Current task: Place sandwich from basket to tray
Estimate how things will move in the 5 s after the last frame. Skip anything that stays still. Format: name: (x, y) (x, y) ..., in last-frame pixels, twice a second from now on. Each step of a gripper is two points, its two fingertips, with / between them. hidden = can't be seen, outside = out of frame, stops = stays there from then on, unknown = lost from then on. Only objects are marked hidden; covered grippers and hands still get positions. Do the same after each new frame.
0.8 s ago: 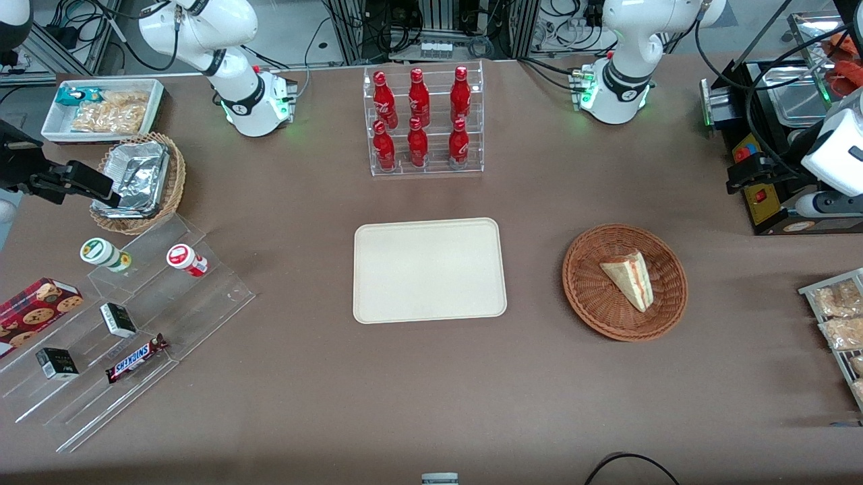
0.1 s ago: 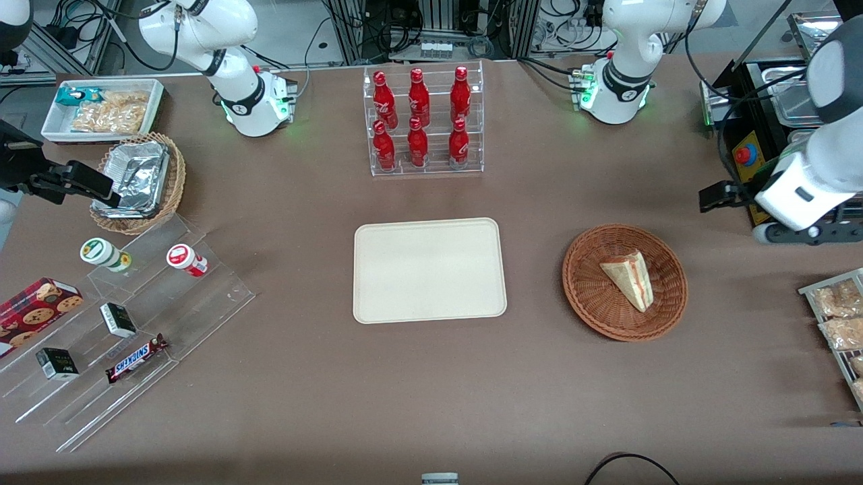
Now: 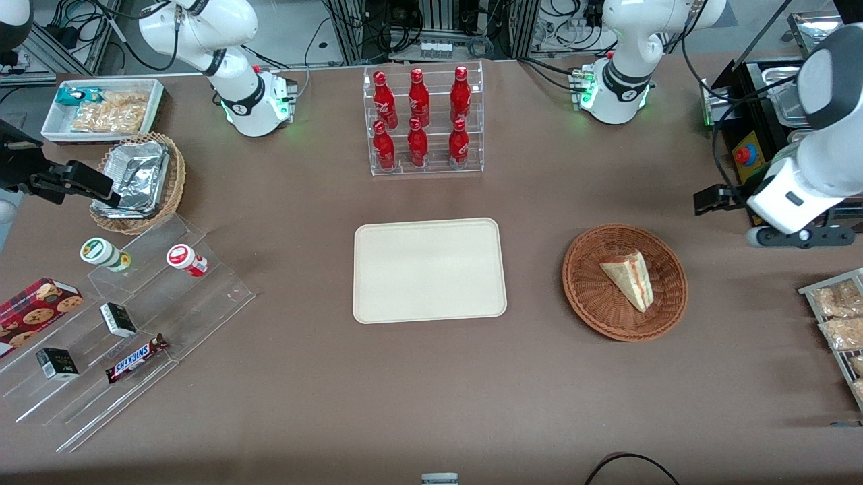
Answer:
triangular sandwich: (630, 279) (630, 279) (630, 279) (630, 279) (630, 279) (630, 279) (630, 279) (630, 275) (603, 274) (543, 278) (490, 276)
gripper: (699, 210)/(750, 209) (672, 232)/(717, 232) (652, 245)/(692, 241) (629, 257)/(663, 242) (626, 268)/(651, 244) (619, 275)/(643, 252) (621, 272)/(634, 259) (634, 264)/(639, 260) (600, 255)/(606, 253) (539, 256)/(545, 255) (484, 256)/(489, 255)

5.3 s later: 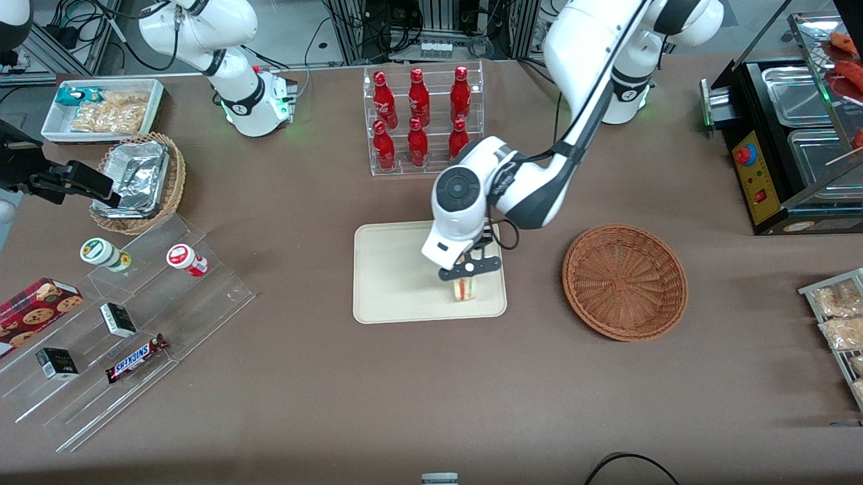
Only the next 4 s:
triangular sandwich: (464, 273) (441, 272) (426, 271) stops
gripper: (460, 254)/(465, 253) (433, 255)/(438, 254) (422, 253)/(428, 252) (410, 256)/(434, 251) (422, 250)/(461, 239) (495, 273)/(536, 257) (588, 264)/(633, 253) (638, 244)/(685, 234) (682, 204)/(735, 196)

